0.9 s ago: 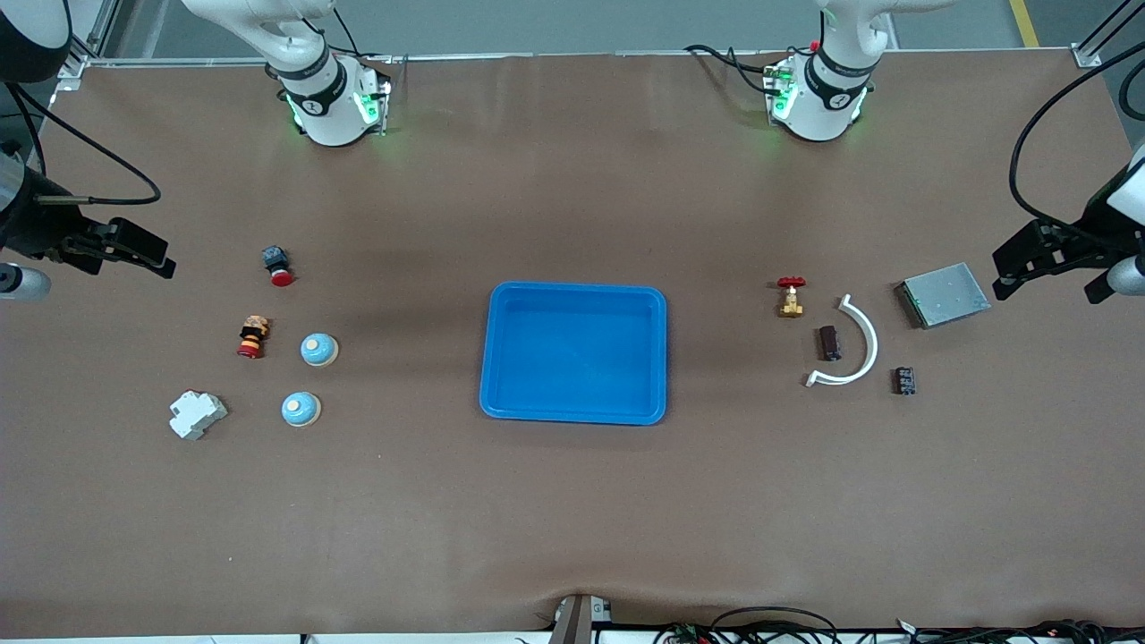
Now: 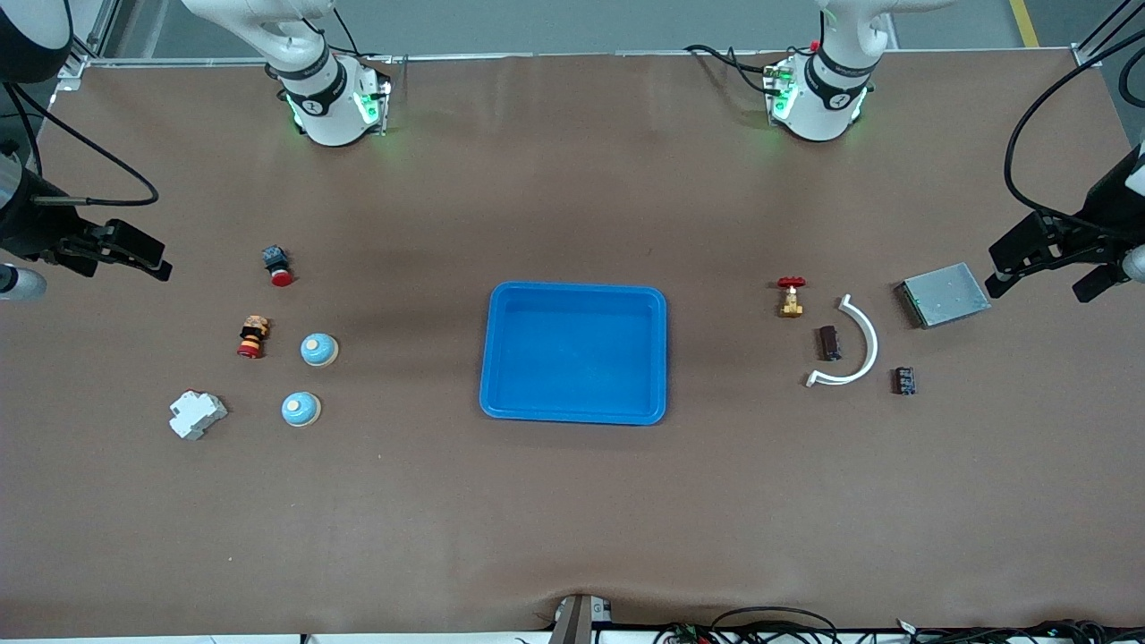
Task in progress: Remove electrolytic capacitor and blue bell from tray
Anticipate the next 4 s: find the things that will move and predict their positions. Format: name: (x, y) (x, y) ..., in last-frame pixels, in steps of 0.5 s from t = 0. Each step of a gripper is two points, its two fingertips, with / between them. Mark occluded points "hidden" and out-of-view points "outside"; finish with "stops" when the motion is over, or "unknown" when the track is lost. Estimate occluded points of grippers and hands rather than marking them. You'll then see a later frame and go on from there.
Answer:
robot's left gripper: (991, 293)/(1072, 297) (1025, 292)/(1107, 293) (1029, 294)/(1111, 295) (1010, 302)/(1091, 305) (990, 311)/(1070, 315) (996, 312)/(1076, 315) (981, 310)/(1058, 313) (979, 284)/(1054, 281) (978, 280)/(1054, 281)

